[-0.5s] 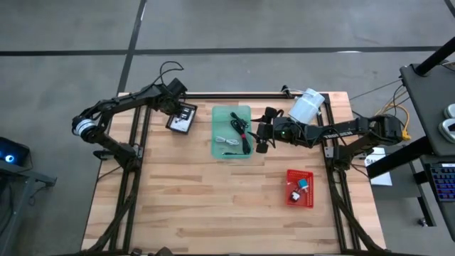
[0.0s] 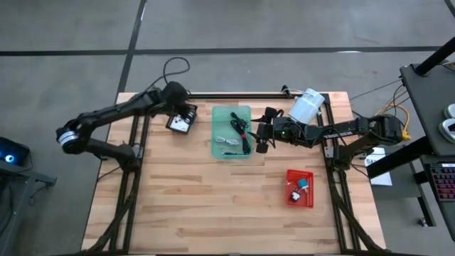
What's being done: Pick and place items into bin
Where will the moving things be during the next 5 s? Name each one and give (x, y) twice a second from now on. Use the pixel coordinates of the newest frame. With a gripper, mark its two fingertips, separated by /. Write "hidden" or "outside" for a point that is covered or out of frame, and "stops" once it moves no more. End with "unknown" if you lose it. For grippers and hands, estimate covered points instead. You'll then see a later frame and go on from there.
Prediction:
robot's left gripper: (185, 108)/(188, 110) (202, 130)/(203, 135) (190, 140)/(191, 145) (186, 140)/(187, 145) (184, 148)/(184, 149) (179, 149)/(179, 149) stops
robot's right gripper: (248, 131)/(250, 121) (247, 131)/(250, 121) (247, 131)/(250, 121) (247, 131)/(250, 121) (248, 132)/(251, 122) (247, 133)/(250, 124) (247, 154)/(246, 145) (263, 155)/(263, 154) (279, 152)/(279, 152) (286, 149)/(286, 149) (287, 149)/(287, 149)

